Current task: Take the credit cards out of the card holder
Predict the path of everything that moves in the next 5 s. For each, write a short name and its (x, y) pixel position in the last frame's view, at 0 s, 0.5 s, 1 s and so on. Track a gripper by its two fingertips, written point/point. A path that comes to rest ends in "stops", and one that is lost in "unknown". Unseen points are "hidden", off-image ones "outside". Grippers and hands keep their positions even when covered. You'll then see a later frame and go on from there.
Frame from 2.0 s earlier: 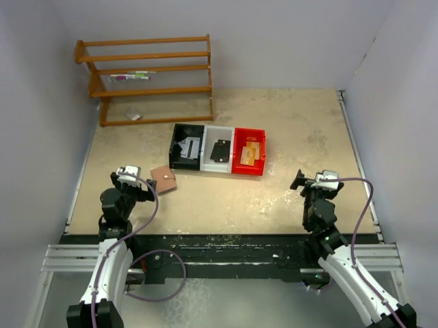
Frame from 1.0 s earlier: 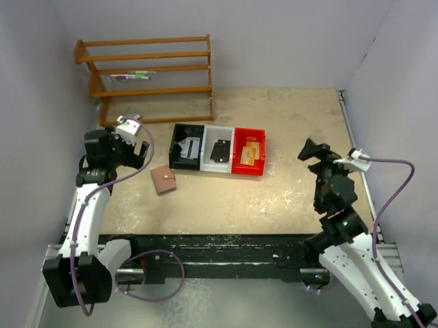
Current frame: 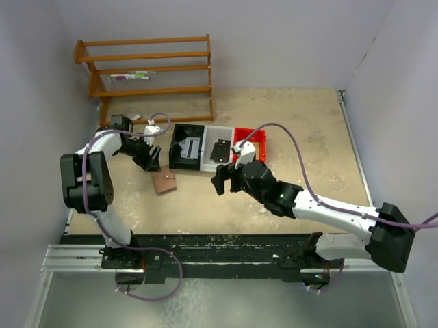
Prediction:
tan leather card holder: (164, 179) (166, 180) (166, 177) (171, 179) (175, 184) (180, 187) (185, 186) (182, 177) (179, 172) (175, 164) (171, 157)
robot's left gripper: (152, 162)/(160, 170) (158, 171)/(159, 173) (159, 168)/(159, 168) (166, 172)/(166, 172) (170, 178)/(170, 178) (170, 178)/(170, 178) (168, 165)/(174, 185) (174, 165)/(176, 179) (175, 172)/(175, 172) (169, 160)/(170, 161) (165, 154)/(166, 155)
robot's right gripper: (212, 178)/(233, 169) (204, 186)/(225, 175) (194, 194)/(212, 181) (188, 188)/(201, 175) (180, 181)/(189, 167) (177, 180)/(180, 172) (181, 176)/(181, 176) (180, 166)/(180, 165) (175, 163)/(175, 161) (182, 137)/(200, 127) (169, 163)/(186, 153)

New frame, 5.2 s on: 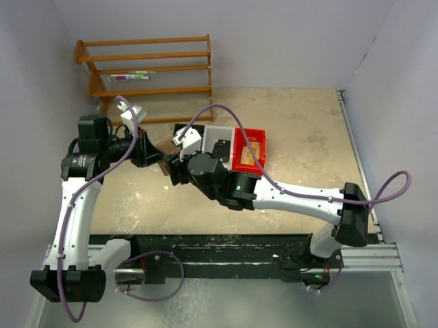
tan leather card holder: (170, 155) (170, 156) (170, 156) (170, 156) (170, 157) (174, 157) (177, 155) (176, 155) (176, 157) (177, 162) (178, 165)
robot's left gripper: (165, 154)/(166, 155) (166, 155)/(167, 156) (165, 155)/(166, 156) (164, 155)/(165, 156) (164, 157)/(165, 157) (170, 156)/(171, 157) (173, 154)/(173, 155) (172, 155)/(173, 156) (172, 157)/(172, 158) (172, 162)/(172, 163) (172, 164)/(172, 165)
robot's right gripper: (166, 164)/(181, 155) (169, 156)/(180, 149) (171, 154)/(176, 151) (174, 153)/(175, 153) (198, 142)/(201, 141) (192, 172)/(205, 159) (180, 167)/(190, 152) (179, 159)/(186, 148) (185, 153)/(186, 151) (192, 140)/(197, 135) (195, 136)/(199, 132)

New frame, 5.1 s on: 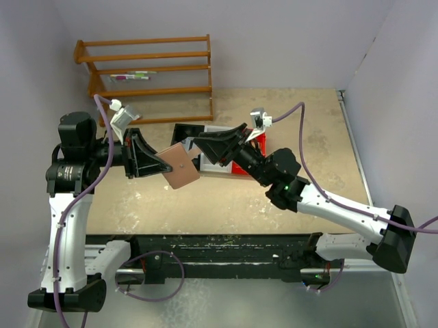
tan leather card holder: (178, 165) (177, 165) (182, 176) (184, 183) (173, 175) (170, 180) (173, 169) (174, 165) (173, 166) (173, 168) (174, 172)
robot's left gripper: (172, 164)/(172, 165) (172, 163)/(172, 164) (170, 154)/(174, 171) (166, 158)/(172, 180) (162, 159)/(170, 176) (169, 170)/(169, 170) (171, 159)/(171, 159) (172, 156)/(172, 156) (171, 157)/(171, 157) (171, 159)/(171, 159) (171, 163)/(171, 163)
robot's right gripper: (194, 138)/(199, 133) (193, 145)/(193, 145) (192, 138)/(192, 138) (183, 149)/(183, 148) (162, 155)/(162, 154) (159, 160)/(167, 151) (192, 176)/(203, 160) (192, 191)/(199, 175) (194, 190)/(200, 174) (185, 179)/(190, 162) (175, 173)/(174, 169)

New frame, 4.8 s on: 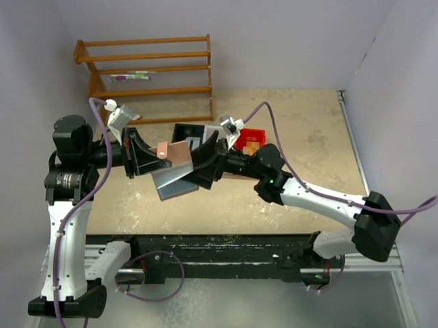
tan leather card holder: (174, 170) (174, 175) (175, 178) (173, 175) (173, 171) (174, 167) (178, 162) (176, 161) (176, 162) (178, 165) (179, 167)
robot's left gripper: (171, 161)/(171, 161) (169, 156)/(172, 167) (161, 147)/(168, 173) (163, 157)/(168, 184) (163, 159)/(166, 166) (167, 163)/(167, 163) (170, 156)/(170, 156) (170, 159)/(170, 159) (170, 160)/(170, 160) (170, 161)/(170, 161) (170, 165)/(170, 165)
robot's right gripper: (179, 175)/(181, 158) (174, 175)/(174, 174) (178, 176)/(178, 176) (175, 172)/(175, 171) (173, 168)/(173, 167) (173, 177)/(174, 171) (194, 194)/(192, 181) (192, 179)/(194, 170) (188, 180)/(191, 169) (185, 172)/(186, 165) (185, 164)/(186, 159)

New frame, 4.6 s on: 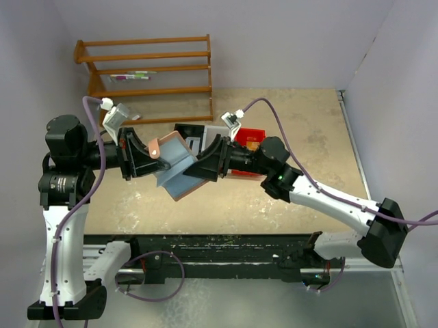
tan leather card holder: (178, 166) (179, 167) (179, 167) (174, 163) (165, 168) (164, 166) (164, 168) (165, 169) (167, 172) (171, 178) (175, 177)
robot's left gripper: (170, 163)/(170, 163) (170, 165)/(170, 165) (161, 146)/(169, 164) (155, 151)/(168, 177) (150, 153)/(165, 180) (151, 155)/(166, 181) (146, 155)/(161, 176) (142, 157)/(153, 169) (144, 151)/(157, 165) (160, 166)/(161, 168) (165, 166)/(166, 167)
robot's right gripper: (184, 170)/(185, 164) (185, 162)/(186, 158) (184, 157)/(184, 156) (182, 150)/(182, 150) (172, 156)/(173, 156) (168, 153)/(169, 153) (169, 155)/(169, 155) (171, 157)/(172, 157) (170, 164)/(171, 164) (174, 171)/(175, 170) (188, 161)/(193, 147)

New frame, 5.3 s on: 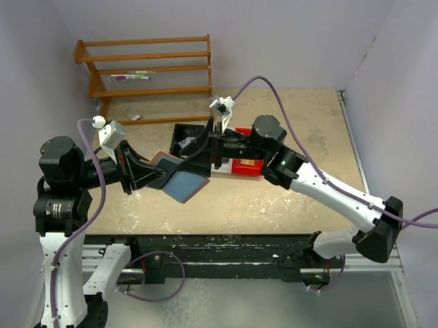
tan leather card holder: (177, 176) (180, 182) (181, 185) (178, 179) (177, 173) (173, 165) (171, 160) (174, 157) (172, 154) (156, 144) (150, 140)
robot's left gripper: (167, 168)/(167, 169) (172, 167)/(172, 173) (171, 166)/(172, 171) (168, 168)/(173, 178) (170, 167)/(172, 171) (169, 161)/(170, 161) (160, 154)/(162, 156) (157, 154)/(158, 156) (160, 154)/(160, 154) (143, 145)/(143, 145) (138, 141)/(138, 141)
robot's right gripper: (176, 166)/(179, 153) (175, 171)/(175, 171) (176, 175)/(176, 175) (171, 168)/(171, 168) (170, 164)/(170, 164) (167, 156)/(167, 156) (164, 149)/(164, 149) (169, 148)/(169, 148) (170, 145)/(169, 143) (187, 106)/(200, 102) (169, 130)/(184, 123)

